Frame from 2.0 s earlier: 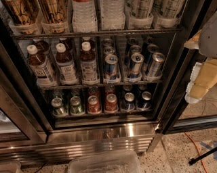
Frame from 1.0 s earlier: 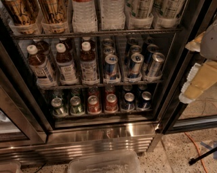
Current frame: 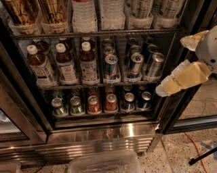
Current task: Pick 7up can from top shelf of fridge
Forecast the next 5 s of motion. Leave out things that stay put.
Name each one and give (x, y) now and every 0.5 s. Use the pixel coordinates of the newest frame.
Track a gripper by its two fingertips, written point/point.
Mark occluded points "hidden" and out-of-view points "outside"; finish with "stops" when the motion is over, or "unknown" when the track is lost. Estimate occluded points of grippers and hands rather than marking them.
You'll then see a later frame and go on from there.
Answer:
robot gripper: (158, 91)/(181, 41) (140, 82)/(172, 35) (121, 73)/(162, 32) (109, 67)/(158, 36) (107, 65)/(157, 34) (101, 67)/(155, 36) (84, 78)/(143, 45) (107, 60)/(165, 40) (130, 42)/(188, 35) (144, 32)/(202, 33) (140, 38)/(198, 37)

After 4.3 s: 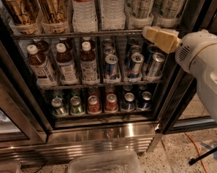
robot gripper: (145, 31)/(203, 32) (141, 36)/(199, 36) (138, 41)/(195, 40) (137, 43)/(194, 41) (140, 39)/(198, 37) (142, 35)/(201, 33) (142, 34)/(202, 30) (139, 35)/(200, 28) (137, 36)/(197, 29) (145, 32)/(188, 27) (157, 29)/(175, 27)

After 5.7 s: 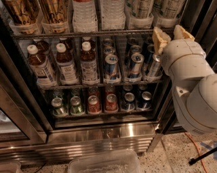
robot gripper: (156, 29)/(178, 26) (156, 25)/(180, 23) (154, 21)/(185, 18) (154, 17)/(186, 15) (157, 14)/(188, 11) (158, 8)/(190, 7) (157, 7)/(188, 6) (157, 6)/(188, 5) (157, 5)/(189, 4) (157, 5)/(187, 4) (157, 5)/(184, 3)

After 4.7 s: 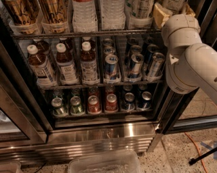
white and green 7up can: (172, 6) (171, 6) (171, 5) (172, 4) (173, 3) (174, 2) (175, 1) (178, 4) (179, 6) (176, 6) (166, 9)
robot gripper: (157, 5)/(186, 4) (157, 4)/(184, 3) (158, 3)/(184, 2) (159, 1)/(185, 1) (160, 1)/(186, 0) (160, 0)/(187, 0) (161, 0)/(188, 0) (163, 2)/(191, 0) (164, 6)/(192, 1) (161, 7)/(189, 1) (150, 12)/(181, 3)

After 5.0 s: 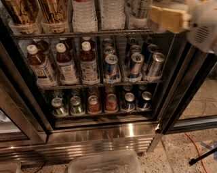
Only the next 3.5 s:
white and green 7up can: (166, 9) (170, 18) (172, 21) (164, 21) (154, 29) (145, 46) (139, 71) (132, 76)
robot gripper: (150, 12)/(181, 3) (155, 24)/(183, 13) (156, 28)/(184, 16) (149, 30)/(174, 15) (142, 40)/(163, 21) (135, 59)/(152, 35) (132, 87)/(144, 57) (125, 91)/(136, 61)

